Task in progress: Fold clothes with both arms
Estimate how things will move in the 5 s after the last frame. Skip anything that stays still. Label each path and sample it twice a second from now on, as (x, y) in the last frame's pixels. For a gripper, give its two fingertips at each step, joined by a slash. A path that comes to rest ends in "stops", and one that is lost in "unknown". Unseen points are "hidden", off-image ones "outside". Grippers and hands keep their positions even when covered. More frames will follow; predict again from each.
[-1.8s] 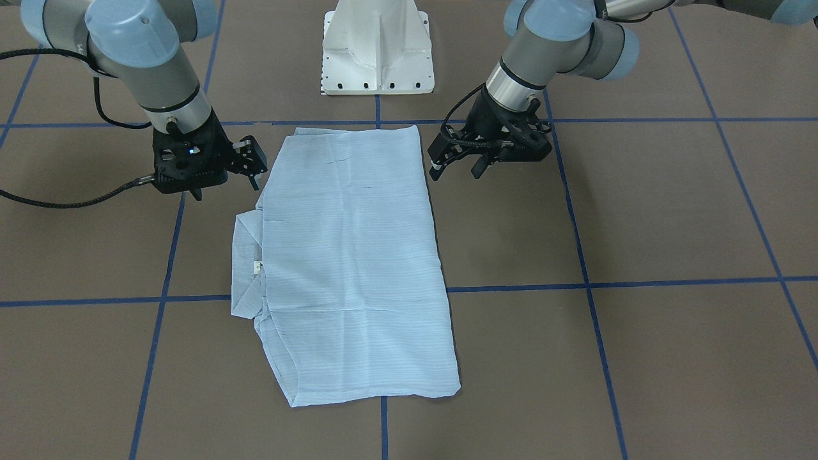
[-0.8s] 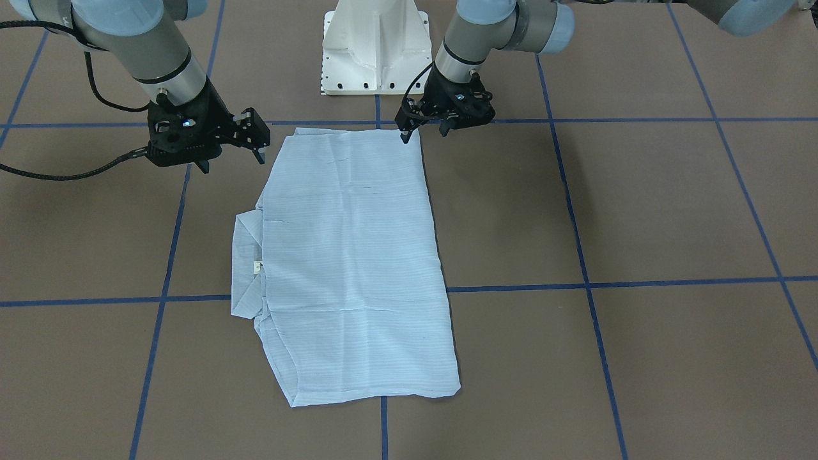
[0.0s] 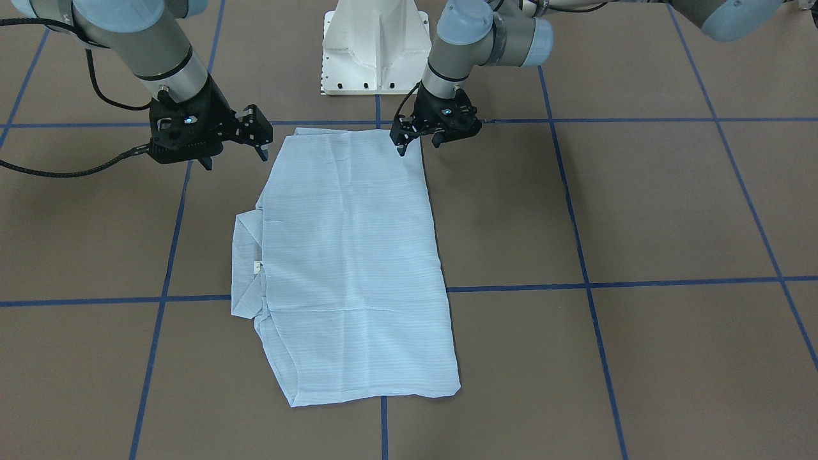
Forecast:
robot's left gripper: (433, 147)/(401, 154) (427, 143)/(395, 149) (422, 137)/(391, 142) (421, 136)/(392, 142) (417, 138)/(396, 141) (415, 138)/(399, 141) (407, 139)/(407, 139) stops
robot's right gripper: (264, 158)/(213, 167) (265, 158)/(214, 167) (265, 158)/(214, 166) (265, 158)/(214, 166) (264, 158)/(213, 167) (264, 158)/(213, 167) (264, 158)/(213, 167) (274, 154)/(225, 158) (309, 143)/(267, 135) (320, 143)/(285, 126) (317, 150)/(286, 128)

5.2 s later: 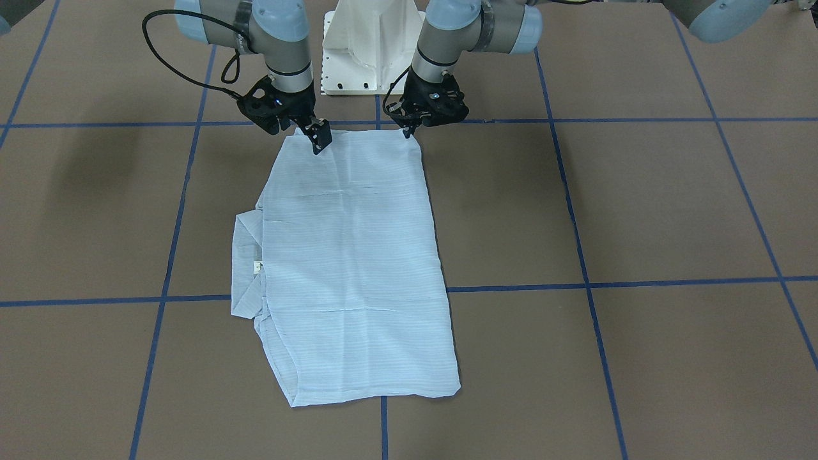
light blue shirt: (350, 266) (350, 266) (350, 266) (350, 266) (350, 266) (350, 266) (350, 266) (350, 266) (350, 266) (350, 266) (351, 244)
robot's left gripper: (407, 137)/(407, 137) (407, 137)/(407, 137) (407, 137)/(407, 137) (407, 137)/(407, 137) (407, 138)/(407, 138) (408, 138)/(408, 138) (408, 138)/(408, 138) (408, 138)/(408, 138) (408, 138)/(408, 138) (406, 136)/(406, 136) (408, 111)/(408, 111)
robot's right gripper: (317, 152)/(287, 130) (320, 151)/(290, 129) (320, 148)/(290, 127) (319, 147)/(289, 126) (319, 147)/(289, 126) (319, 146)/(290, 126) (318, 145)/(292, 128) (314, 144)/(298, 133) (308, 141)/(306, 139) (312, 138)/(311, 137) (307, 124)/(306, 123)

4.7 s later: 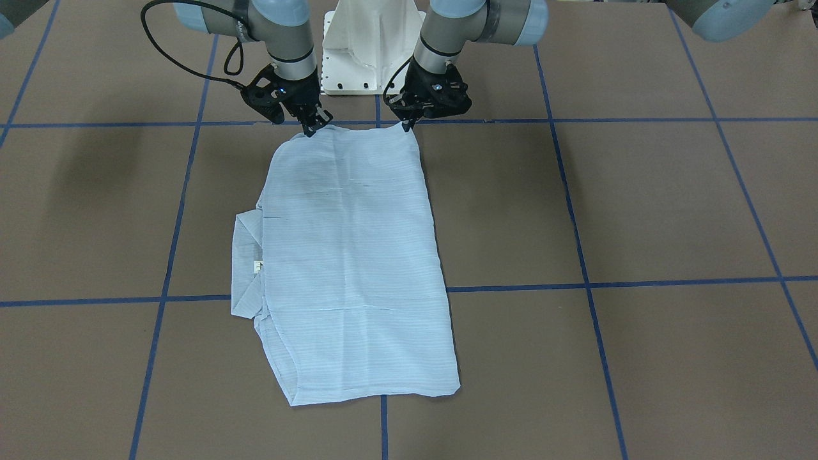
light blue shirt: (350, 266) (352, 222) (354, 183) (353, 190) (353, 196) (353, 206) (354, 218) (355, 229) stops
robot's left gripper: (406, 130)/(406, 130) (412, 88)/(412, 88) (418, 58)/(418, 58) (422, 48)/(421, 48) (430, 102)/(429, 102) (441, 175)/(440, 175) (435, 213)/(435, 213) (429, 245)/(429, 245) (433, 264)/(433, 264) (435, 268)/(431, 269) (473, 272)/(434, 280)
robot's right gripper: (310, 135)/(310, 135) (308, 103)/(308, 103) (310, 46)/(309, 46) (304, 50)/(304, 50) (295, 107)/(294, 106) (290, 171)/(289, 171) (310, 221)/(310, 221) (311, 261)/(311, 261) (309, 286)/(308, 285) (319, 293)/(305, 284) (343, 297)/(303, 275)

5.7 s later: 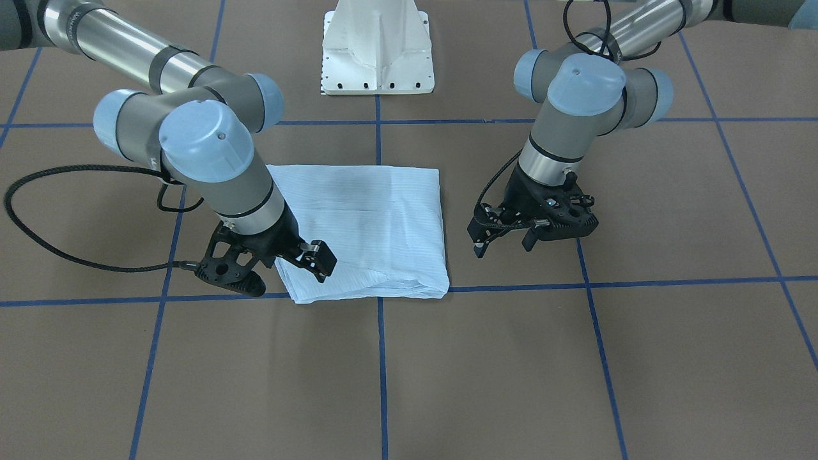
robot's left gripper: (524, 249)/(479, 255) (544, 211)/(498, 215) (614, 186)/(565, 185) (737, 173)/(682, 167) outside/(810, 150) outside outside outside outside outside outside
robot's right gripper: (322, 277)/(274, 265) (242, 268)/(186, 261) (109, 277)/(47, 275) outside outside outside outside outside outside outside outside

